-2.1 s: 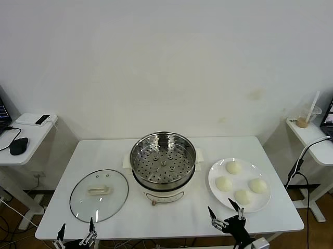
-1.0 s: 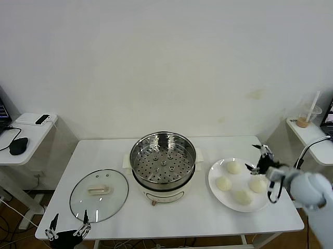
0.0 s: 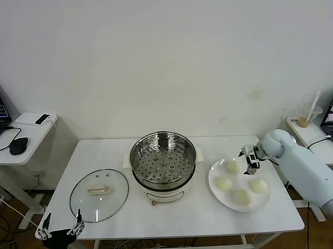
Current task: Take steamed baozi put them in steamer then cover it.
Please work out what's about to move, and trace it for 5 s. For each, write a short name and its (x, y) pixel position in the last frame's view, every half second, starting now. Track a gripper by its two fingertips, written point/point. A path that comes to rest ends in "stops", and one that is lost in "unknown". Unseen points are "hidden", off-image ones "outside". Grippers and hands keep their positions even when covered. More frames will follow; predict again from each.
white baozi: (234, 167) (234, 167) (233, 167) (233, 162) (227, 148) (203, 132) (178, 134) (167, 142) (162, 147) stops
robot's left gripper: (50, 214)/(79, 210) (49, 214)/(77, 210) (50, 215)/(78, 210) (49, 214)/(78, 210) (49, 214)/(77, 210) (47, 212)/(76, 208) (40, 211)/(70, 207) (37, 211)/(67, 206) (36, 210)/(66, 205) (36, 208)/(66, 203) (34, 203)/(64, 199)
robot's right gripper: (239, 158)/(243, 174) (235, 161)/(238, 175) (234, 162)/(236, 173) (235, 157)/(237, 168) (225, 134)/(228, 146) (192, 121)/(196, 133) (163, 135)/(171, 144) (158, 141)/(168, 148) (156, 142)/(169, 149) (163, 127)/(177, 140) (203, 126)/(212, 143)

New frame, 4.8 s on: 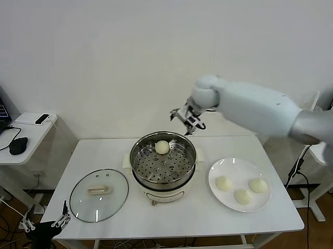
white baozi: (224, 183) (224, 183) (224, 183) (224, 183) (224, 183) (223, 182) (227, 174) (219, 144) (181, 143) (152, 156) (148, 157)
robot's left gripper: (34, 205)/(65, 201) (33, 200)/(63, 196) (31, 202)/(61, 198) (31, 204)/(61, 200) (32, 205)/(62, 201) (33, 205)/(63, 201) (33, 202)/(63, 198) (34, 198)/(64, 195) (31, 198)/(61, 194) (28, 200)/(58, 196) (28, 200)/(58, 196)
robot's right gripper: (185, 120)/(196, 136) (223, 141)/(230, 160) (231, 167)/(236, 185) (227, 176)/(232, 194) (223, 176)/(227, 192) (224, 177)/(226, 189) (229, 164)/(232, 176) (211, 136)/(213, 149) (173, 141)/(175, 154) (151, 152)/(152, 165) (147, 152)/(147, 165)

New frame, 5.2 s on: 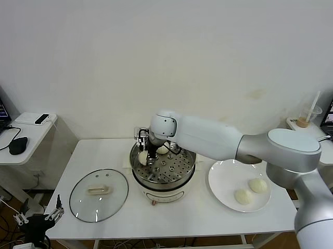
white baozi: (243, 197) (243, 197) (243, 197) (243, 197) (243, 197) (243, 197) (243, 197) (244, 192) (246, 184) (226, 150) (187, 138)
robot's left gripper: (28, 199)/(59, 195) (28, 199)/(59, 195) (32, 198)/(62, 195) (33, 201)/(63, 197) (33, 204)/(63, 200) (33, 204)/(62, 200) (33, 204)/(62, 200) (33, 204)/(63, 200) (33, 202)/(63, 199) (32, 201)/(62, 198) (27, 203)/(58, 199)
robot's right gripper: (147, 150)/(148, 166) (159, 139)/(163, 157) (205, 145)/(212, 164) (239, 167)/(246, 186) (249, 182)/(256, 202) (246, 187)/(251, 206) (244, 190)/(249, 207) (243, 191)/(246, 204) (244, 174)/(247, 187) (219, 140)/(223, 154) (181, 134)/(186, 148)

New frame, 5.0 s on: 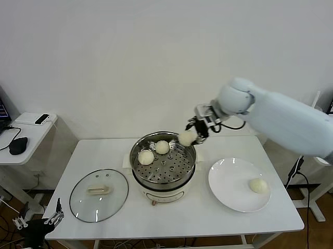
white baozi: (187, 138) (166, 158) (159, 168) (159, 171) stops
white baozi: (258, 185) (258, 185) (258, 185) (258, 185) (258, 185) (258, 185) (258, 185) (258, 185) (258, 185) (254, 177) (248, 167)
robot's left gripper: (27, 203)/(58, 199) (22, 204)/(54, 199) (20, 204)/(52, 199) (20, 204)/(52, 199) (21, 202)/(53, 197) (27, 198)/(58, 194) (30, 201)/(60, 197) (29, 202)/(60, 199) stops
robot's right gripper: (181, 134)/(186, 148) (160, 155)/(169, 166) (154, 165)/(166, 173) (153, 166)/(168, 176) (156, 149)/(172, 162) (199, 136)/(209, 154) (245, 156)/(252, 174) (262, 174)/(268, 192) (262, 176)/(267, 194) (258, 178)/(262, 194) (258, 178)/(261, 190)

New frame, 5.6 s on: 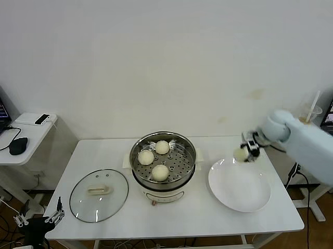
white baozi: (241, 155) (209, 145) (182, 148) (176, 155) stops
robot's left gripper: (29, 201)/(60, 197) (29, 199)/(60, 196) (27, 199)/(58, 196) (26, 199)/(57, 195) (27, 199)/(58, 196) (29, 199)/(60, 195) (30, 201)/(60, 196) (31, 196)/(61, 194) (57, 190)/(75, 200) (83, 185)/(90, 198) (90, 183)/(95, 196)
robot's right gripper: (239, 146)/(242, 159) (204, 131)/(207, 144) (182, 143)/(184, 156) (178, 151)/(179, 164) (178, 148)/(179, 165) (179, 137)/(178, 156) (177, 126)/(170, 145) (197, 130)/(181, 144) (242, 159)/(221, 166) (268, 176)/(245, 179) (277, 185)/(253, 187)

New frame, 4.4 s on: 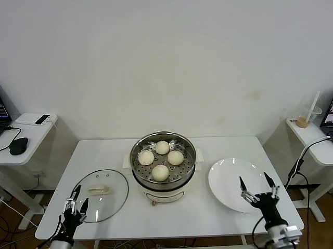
glass lid with cream handle: (99, 196) (99, 196) (99, 196) (99, 196) (97, 195) (91, 194) (87, 188) (90, 172) (104, 158) (133, 150) (147, 147)
robot's left gripper: (79, 186)/(88, 199) (90, 184)/(94, 197) (93, 179)/(96, 191) (94, 172)/(97, 185) (94, 173)/(97, 181) (92, 177)/(92, 178) (74, 171)/(75, 172) (65, 150)/(66, 151) (100, 139)/(101, 140) (129, 128)/(130, 129) (150, 127)/(150, 128)
robot's right gripper: (264, 173)/(241, 177) (276, 184)/(252, 185) (279, 190)/(254, 191) (280, 193)/(256, 194) (279, 193)/(255, 194) (275, 193)/(251, 194) (269, 192)/(246, 194) (263, 193)/(240, 196) (255, 196)/(233, 200) (249, 198)/(227, 203) (247, 199)/(226, 205)

